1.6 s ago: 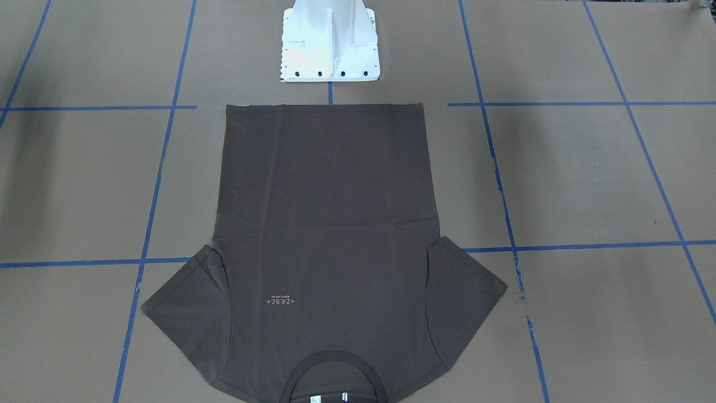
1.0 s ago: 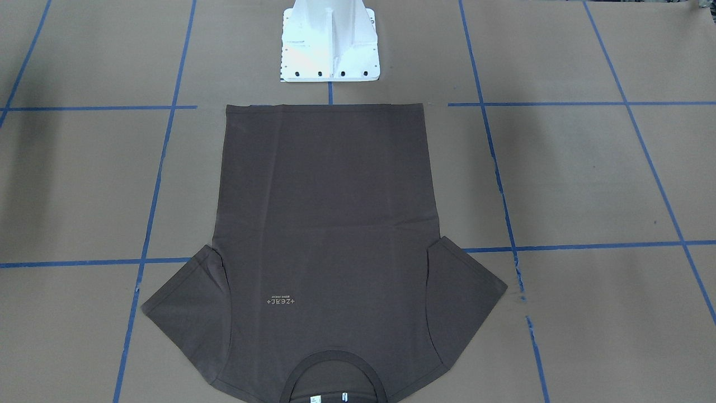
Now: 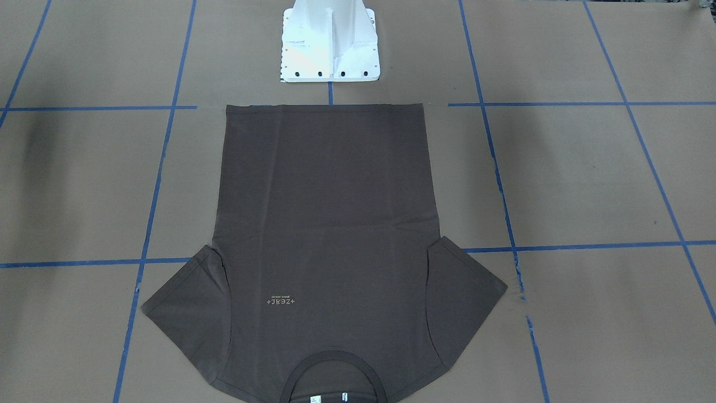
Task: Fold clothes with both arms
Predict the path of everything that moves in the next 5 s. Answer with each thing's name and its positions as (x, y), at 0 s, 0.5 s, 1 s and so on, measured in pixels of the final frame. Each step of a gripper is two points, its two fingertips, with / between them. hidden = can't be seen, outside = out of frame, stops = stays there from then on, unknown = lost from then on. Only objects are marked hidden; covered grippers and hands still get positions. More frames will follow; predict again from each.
robot's right gripper: outside (51, 245)/(5, 257) (137, 301)/(95, 298) (162, 320)/(128, 309) (165, 315)/(137, 306) (152, 311)/(147, 310) (150, 310)/(150, 310) (160, 313)/(135, 305) (156, 312)/(139, 306) (153, 311)/(152, 310) (194, 311)/(193, 311)

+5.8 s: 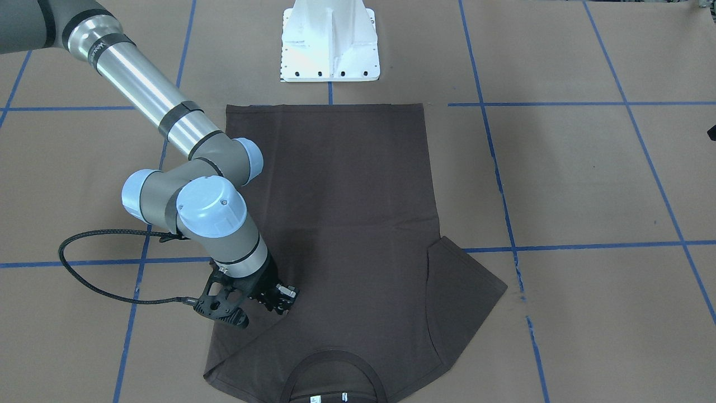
robot's left gripper: outside/(712, 139) (651, 178)/(608, 162) (548, 239)/(509, 234) (522, 278)/(487, 281) (520, 287)/(489, 290) (516, 286)/(487, 289) (514, 286)/(486, 289) (512, 287)/(486, 290) (505, 289)/(487, 291) (482, 290)/(481, 290) (427, 287)/(426, 287)
robot's right gripper: (279, 310)/(275, 309) (303, 277)/(269, 269) (254, 205)/(220, 202) (241, 185)/(208, 183) (237, 186)/(204, 184) (236, 188)/(203, 186) (235, 189)/(202, 186) (234, 190)/(202, 187) (233, 191)/(200, 187) stops

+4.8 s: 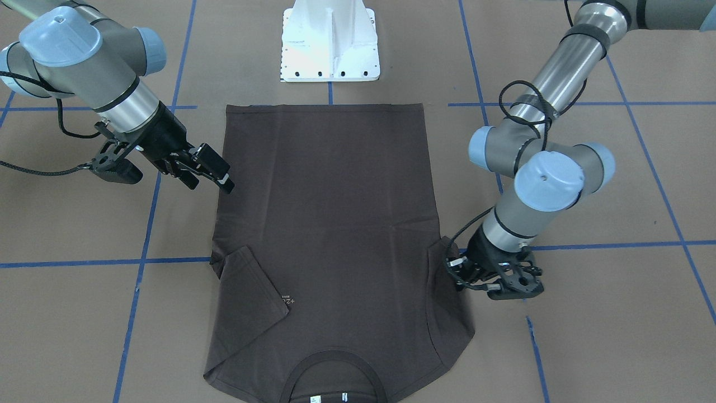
robot's left gripper: (458, 290)/(457, 290) (398, 289)/(397, 289) (393, 288)/(380, 290) (392, 236)/(359, 237) (403, 198)/(372, 196) (408, 188)/(376, 186) (397, 179)/(365, 176) (395, 179)/(363, 175) (395, 178)/(362, 175) (393, 178)/(360, 174) (391, 174)/(358, 170)
robot's right gripper: (230, 191)/(198, 187) (226, 191)/(194, 187) (226, 191)/(194, 187) (241, 168)/(212, 161) (262, 112)/(232, 104) (260, 98)/(234, 87) (252, 105)/(230, 94) (245, 112)/(226, 100) (241, 116)/(222, 105) (236, 115)/(226, 109) (233, 111)/(232, 110)

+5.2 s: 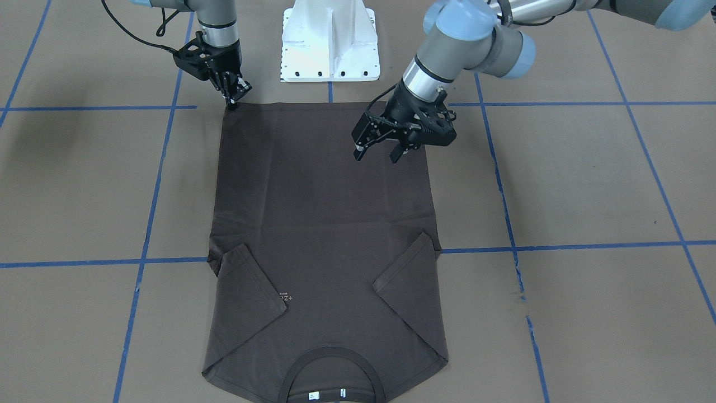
dark brown T-shirt: (324, 256) (324, 256) (324, 256) (324, 256) (324, 256) (324, 256) (325, 256) (327, 250) (330, 244) (332, 240) (335, 240)
robot's left gripper: (390, 163)/(356, 160) (416, 123)/(385, 124) (426, 109)/(398, 114) (427, 111)/(402, 117) (425, 109)/(400, 114) (423, 108)/(401, 113) (417, 109)/(405, 112) (409, 107)/(408, 107) (409, 96)/(408, 96) (416, 73)/(415, 73) (413, 70)/(412, 70)
robot's right gripper: (233, 110)/(232, 109) (235, 109)/(234, 108) (236, 108)/(235, 108) (236, 109)/(235, 108) (235, 109)/(235, 108) (235, 109)/(234, 109) (235, 109)/(234, 109) (235, 109)/(235, 109) (237, 103)/(236, 103) (236, 84)/(235, 83) (236, 87)/(235, 87)

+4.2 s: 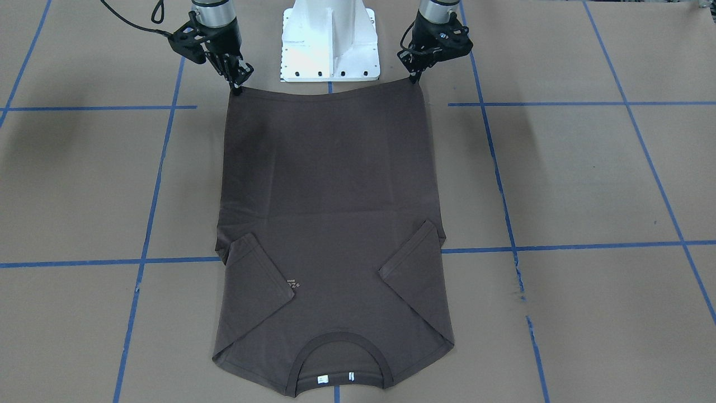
dark brown T-shirt: (331, 241) (334, 240) (336, 240) (338, 259) (339, 273) (338, 277) (339, 279) stops
robot's left gripper: (413, 84)/(412, 85) (415, 65)/(414, 65) (413, 97)/(412, 97) (435, 179)/(434, 180) (454, 235)/(453, 235) (457, 280)/(456, 280) (466, 293)/(465, 293) (470, 295)/(469, 296) (468, 287)/(453, 293) (454, 278)/(439, 282) (449, 274)/(431, 277)
robot's right gripper: (238, 95)/(237, 94) (234, 79)/(234, 78) (239, 112)/(238, 111) (221, 197)/(220, 196) (216, 258)/(215, 258) (218, 306)/(217, 305) (222, 321)/(221, 321) (224, 326)/(221, 324) (232, 322)/(214, 311) (217, 269)/(197, 256) (220, 236)/(200, 221)

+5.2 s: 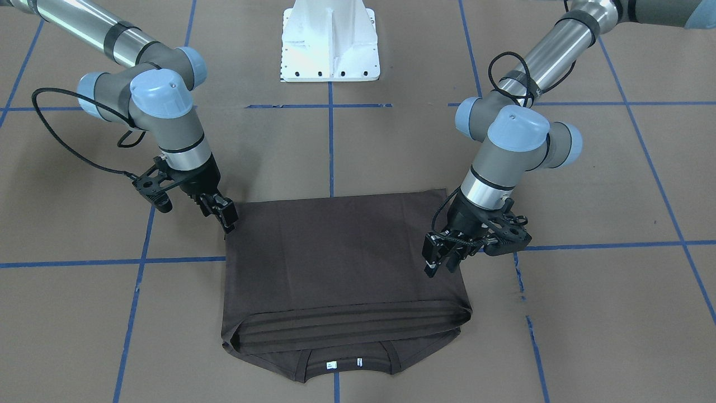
dark brown T-shirt: (341, 282) (341, 282) (330, 262) (316, 239) (303, 216) (298, 197) (293, 178) stops
robot's left gripper: (449, 273)/(428, 277) (446, 272)/(425, 276) (446, 271)/(424, 275) (443, 267)/(422, 271) (429, 246)/(406, 250) (424, 223)/(399, 225) (436, 191)/(413, 195) (430, 170)/(410, 173) (421, 165)/(404, 168) (414, 164)/(404, 166) (424, 179)/(424, 179)
robot's right gripper: (229, 231)/(209, 216) (237, 223)/(217, 208) (236, 218)/(226, 211) (238, 196)/(238, 195) (244, 104)/(243, 103) (255, 62)/(246, 58) (261, 74)/(233, 64) (253, 96)/(226, 86) (257, 102)/(230, 91) stops

